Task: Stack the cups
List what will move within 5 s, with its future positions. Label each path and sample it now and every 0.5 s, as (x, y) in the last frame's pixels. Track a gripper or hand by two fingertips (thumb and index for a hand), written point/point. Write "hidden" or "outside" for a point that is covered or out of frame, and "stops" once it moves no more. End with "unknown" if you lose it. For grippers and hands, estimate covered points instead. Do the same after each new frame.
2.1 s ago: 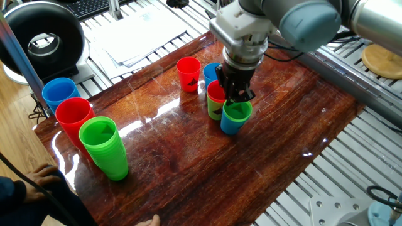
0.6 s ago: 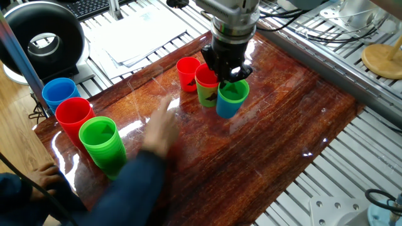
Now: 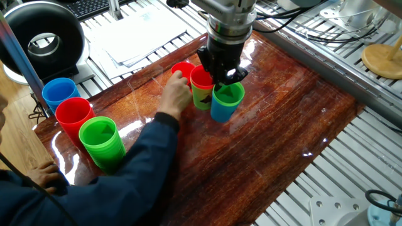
red plastic cup: (202, 86) (199, 87) (199, 87) (198, 84) (197, 81) (202, 78) (197, 66) (196, 60) (197, 55) stops
green cup with black print: (202, 90) (199, 92) (199, 91) (198, 88) (197, 85) (202, 82) (197, 70) (196, 65) (197, 59) stops
green plastic cup: (227, 99) (222, 102) (222, 102) (221, 99) (219, 97) (225, 91) (224, 76) (224, 67) (225, 59) (223, 56) (224, 56)
blue plastic cup: (225, 104) (220, 107) (221, 107) (220, 105) (218, 103) (224, 97) (223, 82) (222, 73) (223, 65) (221, 62) (222, 61)
red cup with black print: (184, 78) (193, 90) (194, 91) stops
hand on the right: (175, 77)/(180, 72) (180, 85)/(188, 81) (181, 87)/(188, 82) (175, 98)/(184, 93) (161, 127)/(175, 120) (146, 218)/(158, 210) (158, 212)/(163, 219) stops
gripper: (216, 88)/(216, 88) (212, 90)/(211, 90) (212, 90)/(212, 90) (211, 87)/(211, 87) (210, 86)/(210, 86) (216, 77)/(215, 77) (211, 67)/(210, 67) (210, 59)/(210, 59) (211, 52)/(211, 52) stops

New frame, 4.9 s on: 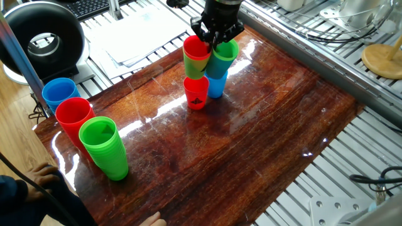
red plastic cup: (197, 55) (199, 56) (200, 58) (201, 59) (201, 60) (201, 61) (201, 62) (202, 63) (204, 66) (206, 69) (207, 70)
green cup with black print: (197, 60) (199, 61) (200, 62) (200, 63) (200, 65) (200, 66) (200, 66) (201, 67) (204, 70) (205, 73) (207, 74)
green plastic cup: (224, 56) (225, 56) (225, 56) (225, 58) (225, 59) (225, 60) (225, 60) (227, 61) (230, 64) (232, 67) (234, 69)
blue plastic cup: (222, 62) (223, 61) (224, 62) (224, 63) (224, 64) (223, 65) (223, 66) (225, 67) (228, 70) (230, 73) (232, 75)
hand on the right: (159, 212)/(165, 220) (160, 213)/(165, 222) (160, 213)/(165, 222) (160, 213)/(165, 222) (160, 213)/(165, 222) (160, 213)/(165, 222) (160, 213)/(165, 222) outside (92, 217)/(100, 215) stops
gripper: (210, 52)/(210, 52) (212, 53)/(212, 53) (213, 54)/(213, 54) (213, 55)/(213, 55) (213, 56)/(213, 56) (213, 56)/(213, 56) (213, 57)/(212, 57) (214, 57)/(214, 57) (217, 60)/(216, 60) (219, 64)/(219, 64) (221, 65)/(221, 65)

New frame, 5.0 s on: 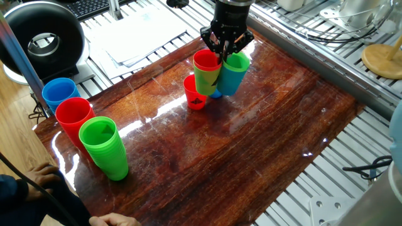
red plastic cup: (207, 70) (210, 70) (210, 60) (202, 56) (198, 56) (195, 55) stops
green cup with black print: (207, 74) (210, 75) (210, 65) (202, 60) (198, 60) (195, 59) stops
green plastic cup: (234, 69) (238, 69) (237, 56) (229, 51) (225, 51) (221, 50) stops
blue plastic cup: (232, 75) (237, 75) (236, 63) (228, 58) (223, 57) (220, 56) stops
hand on the right: (90, 220)/(99, 217) (133, 222)/(141, 225) (134, 222)/(141, 225) outside outside outside outside outside (178, 101)/(209, 99) (171, 133)/(195, 131) (161, 174)/(177, 170)
gripper: (221, 65)/(221, 65) (225, 65)/(225, 65) (224, 55)/(224, 55) (217, 50)/(216, 50) (211, 50)/(211, 50) (208, 48)/(208, 49) stops

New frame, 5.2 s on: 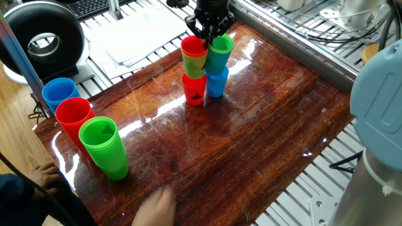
red plastic cup: (194, 55) (194, 57) (194, 58) (194, 59) (194, 60) (194, 61) (195, 61) (195, 61) (195, 61) (194, 62) (191, 83)
green cup with black print: (194, 60) (194, 61) (194, 62) (194, 63) (194, 64) (194, 64) (195, 65) (195, 65) (195, 65) (194, 65) (192, 87)
green plastic cup: (220, 50) (220, 52) (220, 54) (219, 54) (219, 55) (219, 55) (219, 56) (220, 56) (220, 56) (220, 56) (224, 67)
blue plastic cup: (219, 56) (219, 58) (218, 59) (218, 60) (218, 61) (218, 61) (218, 62) (219, 62) (219, 62) (219, 62) (222, 72)
hand on the right: (158, 190)/(170, 186) (154, 196)/(163, 194) (151, 201)/(158, 199) stops

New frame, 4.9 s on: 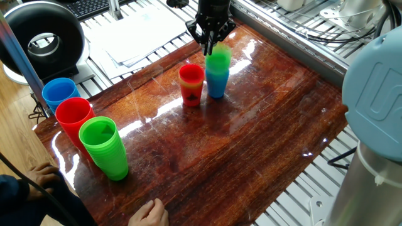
green plastic cup: (218, 64) (232, 66) (241, 65) (241, 65) (241, 65) (241, 65) (241, 65) (242, 65) (242, 65) (242, 76) (237, 81)
blue plastic cup: (217, 70) (230, 70) (238, 67) (238, 67) (238, 67) (238, 67) (238, 67) (239, 67) (239, 67) (240, 79) (236, 84)
blue plastic cup: (217, 81) (227, 74) (234, 70) (234, 70) (234, 70) (234, 70) (234, 70) (234, 70) (235, 70) (238, 83) (234, 89)
hand on the right: (151, 201)/(158, 199) (151, 201)/(158, 199) (151, 201)/(158, 199) (176, 159)/(188, 160) (200, 117)/(219, 121) (208, 91)/(230, 95) (213, 82)/(239, 88) (222, 70)/(249, 81) (223, 65)/(253, 74) (224, 82)/(254, 87) (219, 93)/(249, 94)
gripper: (209, 54)/(203, 55) (209, 54)/(203, 55) (209, 51)/(203, 51) (210, 38)/(209, 37) (223, 40)/(222, 40) (233, 43)/(233, 43) (236, 41)/(236, 40) (240, 36)/(240, 36) (240, 35)/(240, 35) (239, 35)/(239, 35) (243, 30)/(242, 30)

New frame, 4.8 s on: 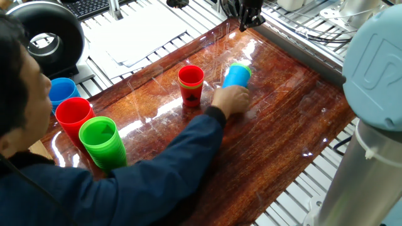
green plastic cup: (237, 78) (236, 85) (235, 90) stops
blue plastic cup: (236, 81) (235, 89) (234, 94) stops
blue plastic cup: (234, 85) (234, 94) (234, 99) stops
hand on the right: (218, 89)/(248, 90) (220, 99)/(249, 99) (219, 116)/(240, 114) (196, 152)/(208, 149) (182, 168)/(193, 167) stops
gripper: (241, 32)/(241, 32) (245, 28)/(244, 28) (244, 33)/(242, 30) (240, 48)/(234, 41) (240, 60)/(231, 49) (241, 69)/(230, 57) (239, 75)/(228, 63) (235, 80)/(224, 67) (232, 83)/(222, 71) (231, 85)/(222, 73) (228, 84)/(226, 82)

